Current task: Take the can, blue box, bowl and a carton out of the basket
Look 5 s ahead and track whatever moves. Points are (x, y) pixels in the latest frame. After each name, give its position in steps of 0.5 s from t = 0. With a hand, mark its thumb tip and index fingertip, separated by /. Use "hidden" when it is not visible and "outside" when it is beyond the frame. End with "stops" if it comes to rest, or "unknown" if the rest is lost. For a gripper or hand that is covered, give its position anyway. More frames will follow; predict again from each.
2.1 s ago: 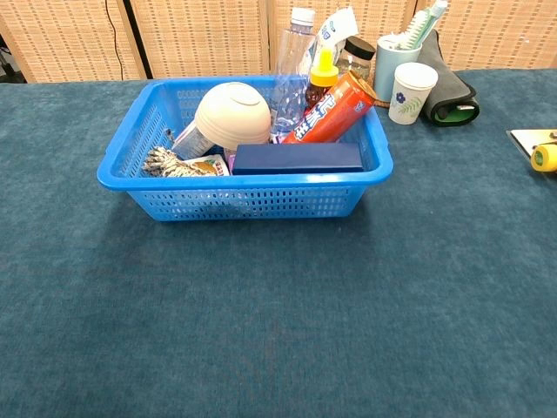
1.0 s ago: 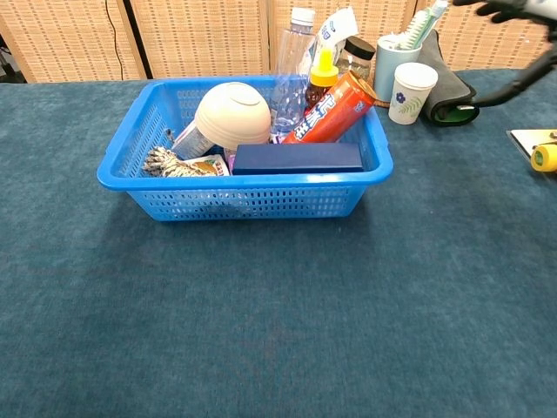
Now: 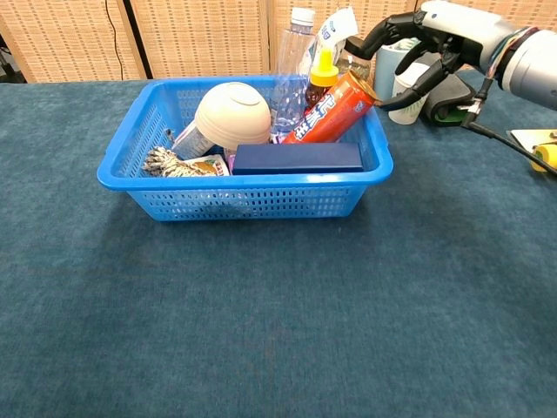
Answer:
orange drink can: (329, 114) (329, 114) (331, 109) (378, 73) (483, 44) (451, 107) (416, 131) (402, 135) stops
left robot hand: outside outside outside outside outside outside outside outside outside (73, 140)/(132, 26) (193, 153)/(253, 58)
right robot hand: (379, 105)/(359, 51) (366, 111)/(351, 65) (363, 98)/(354, 62) (383, 62)/(372, 24) outside (468, 67)/(473, 7) (470, 75)/(487, 0) outside outside outside outside

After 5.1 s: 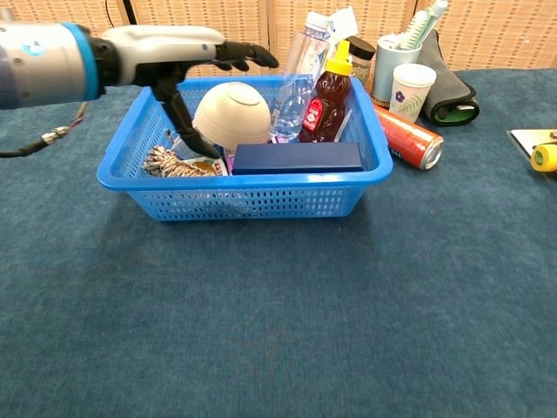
long dark blue box: (298, 161) (298, 161) (298, 161) (298, 161) (300, 149) (268, 91) (156, 53) (80, 103) (91, 133) stops
left robot hand: (217, 155)/(277, 64) (246, 162)/(303, 83) (268, 171)/(324, 102) (264, 177)/(318, 114) (274, 161)/(307, 127) (243, 104)/(273, 65) (134, 66)/(162, 26) (60, 113)/(86, 68) (83, 133)/(116, 65) (113, 114)/(153, 31) (135, 107)/(173, 26)

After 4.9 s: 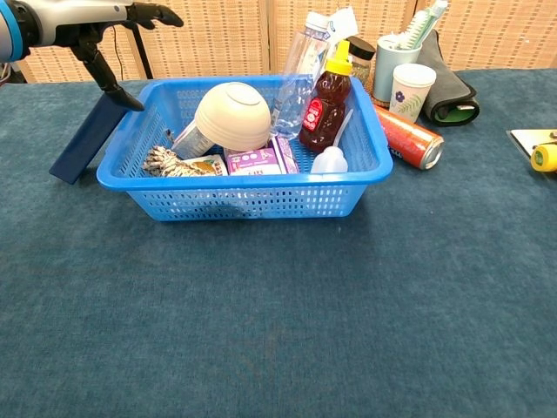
long dark blue box: (91, 133) (91, 133) (97, 130) (111, 133) stops
beige bowl: (232, 117) (232, 117) (232, 117) (232, 117) (232, 117) (232, 117) (231, 119) (216, 89) (128, 59) (54, 104) (54, 155)
left robot hand: (141, 108)/(182, 24) (110, 104)/(137, 30) (118, 96)/(139, 22) (149, 99)/(182, 18) (199, 128)/(245, 53) (231, 146)/(276, 77) (226, 147)/(265, 91) (212, 116)/(245, 63) (123, 87)/(152, 29) (44, 132)/(79, 74) (35, 158)/(81, 83)

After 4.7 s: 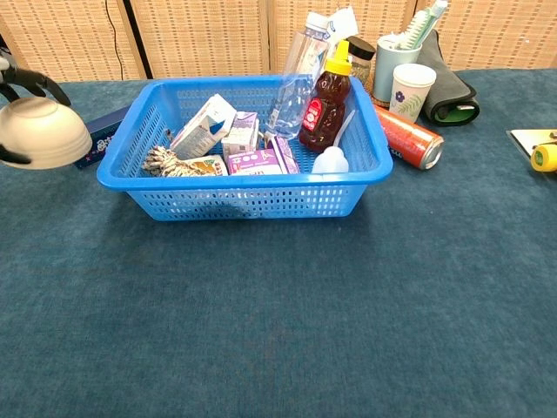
beige bowl: (42, 133) (60, 166) (61, 168) (61, 168) (61, 168) (61, 168) (61, 168) (61, 168) (61, 168) (60, 171) (59, 173)
white and blue carton: (202, 130) (202, 130) (202, 130) (202, 130) (201, 129) (201, 127) (200, 106) (156, 61) (70, 59) (20, 111) (4, 138)
left robot hand: (30, 161)/(69, 104) (38, 157)/(87, 73) (146, 127)/(194, 44) (197, 135)/(236, 58) (210, 129)/(236, 81) (218, 120)/(233, 99) (208, 91)/(221, 70) (157, 37)/(171, 23) (64, 33)/(79, 20) (26, 79)/(40, 49) (22, 94)/(34, 26)

